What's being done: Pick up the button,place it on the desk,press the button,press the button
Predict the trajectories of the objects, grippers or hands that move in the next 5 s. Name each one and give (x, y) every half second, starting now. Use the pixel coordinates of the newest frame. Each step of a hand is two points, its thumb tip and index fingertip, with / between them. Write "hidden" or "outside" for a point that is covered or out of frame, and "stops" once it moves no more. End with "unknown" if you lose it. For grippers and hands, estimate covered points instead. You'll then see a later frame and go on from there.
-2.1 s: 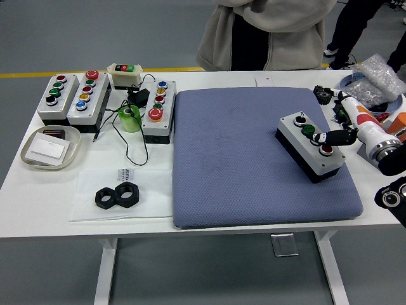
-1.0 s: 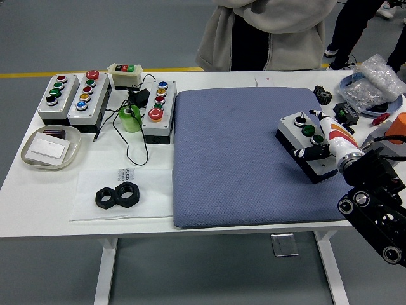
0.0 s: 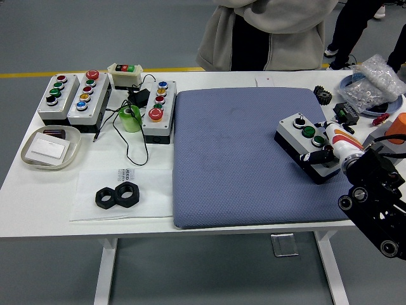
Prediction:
grey four-button control box: (310, 148) (304, 154) (292, 167) (292, 166) (294, 164) (294, 166) stops
white robot hand with orange and red stripes: (297, 158)/(315, 125) (298, 166)/(309, 132) (292, 184)/(285, 145) (296, 183)/(278, 145) (299, 182)/(278, 145) (300, 182)/(278, 146) (301, 185)/(276, 146) (298, 185)/(276, 144) (296, 174)/(279, 129) (311, 151)/(302, 101) (320, 147)/(318, 106)

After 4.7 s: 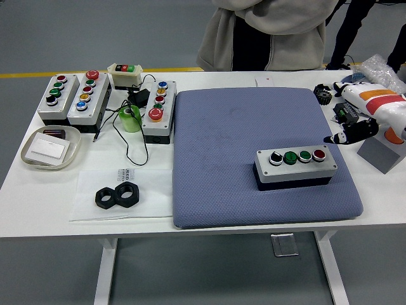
white robot hand with orange and red stripes: (324, 140)/(318, 88) (317, 151)/(318, 118) (312, 164)/(318, 143) (311, 172)/(318, 153) (312, 173)/(320, 154) (311, 172)/(319, 154) (309, 161)/(314, 142) (302, 169)/(308, 149) (296, 175)/(302, 154) (296, 178)/(301, 157) (296, 180)/(301, 158)

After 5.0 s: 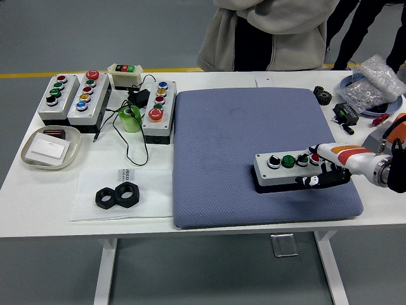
white robot hand with orange and red stripes: (296, 180)/(301, 158) (300, 170)/(304, 151) (302, 171)/(307, 152) (302, 176)/(307, 156) (307, 151)/(312, 130) (324, 110)/(332, 84) (369, 48)/(385, 12) outside (401, 79)/(402, 67) (399, 80)/(400, 69) (395, 82)/(396, 71)

